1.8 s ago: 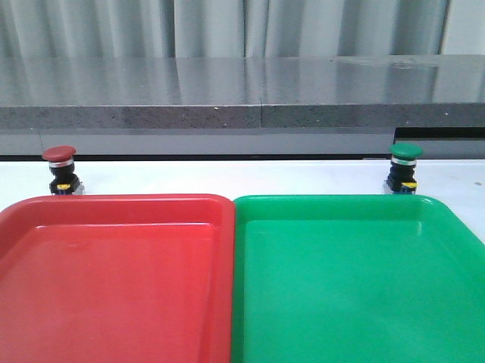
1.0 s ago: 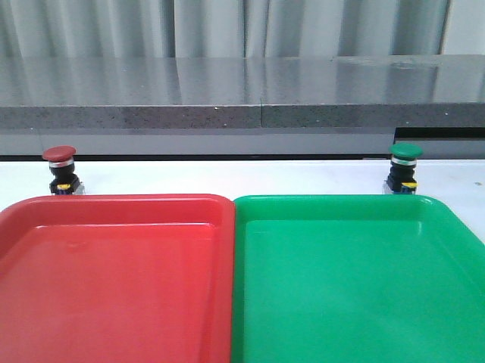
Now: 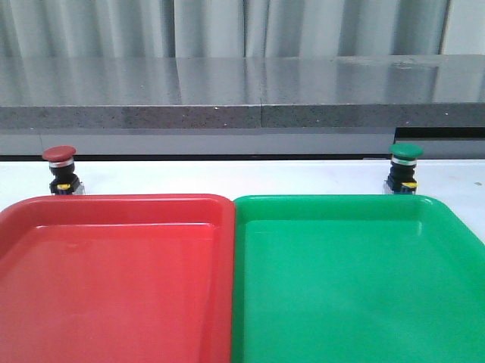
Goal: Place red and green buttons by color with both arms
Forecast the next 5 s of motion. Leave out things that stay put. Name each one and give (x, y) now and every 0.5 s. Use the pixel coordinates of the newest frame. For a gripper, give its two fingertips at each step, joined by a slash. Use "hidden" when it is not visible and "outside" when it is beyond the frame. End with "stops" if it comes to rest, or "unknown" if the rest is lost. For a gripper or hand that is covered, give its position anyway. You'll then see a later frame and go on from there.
red push button: (64, 173) (64, 173) (64, 173) (64, 173) (64, 173) (66, 169) (66, 140) (62, 178) (60, 231) (59, 268) (59, 268)
robot's left gripper: outside outside (7, 90)/(62, 81) (73, 166)/(120, 159) (77, 199)/(122, 193) (88, 198)/(111, 196) (87, 143)/(112, 139) (87, 189)/(117, 185) (87, 290)/(121, 287) (79, 300)/(121, 297) (73, 255)/(129, 247)

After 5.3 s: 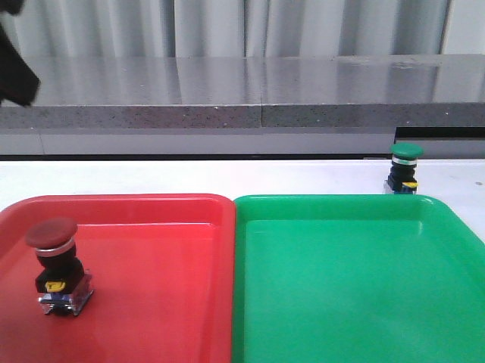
robot's left gripper: (37, 150)/(60, 144) outside outside stops
robot's right gripper: outside outside outside outside outside outside outside outside outside outside (405, 104)/(464, 109)

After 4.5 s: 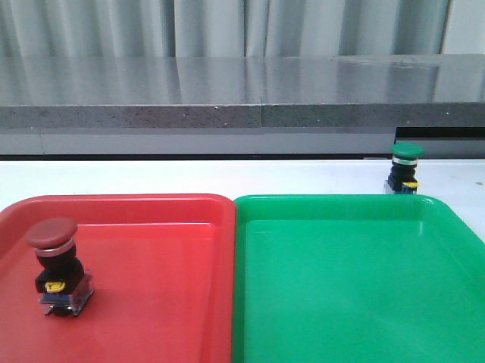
green push button: (403, 172) (403, 172) (403, 172) (406, 126) (408, 79) (387, 154) (377, 268) stops
robot's right gripper: outside (405, 104)/(464, 109) (372, 160)/(423, 165) (383, 158)/(410, 161) (385, 67)/(416, 70) (358, 146)/(397, 150) (343, 256)/(384, 260) (335, 212)/(401, 220) outside outside outside

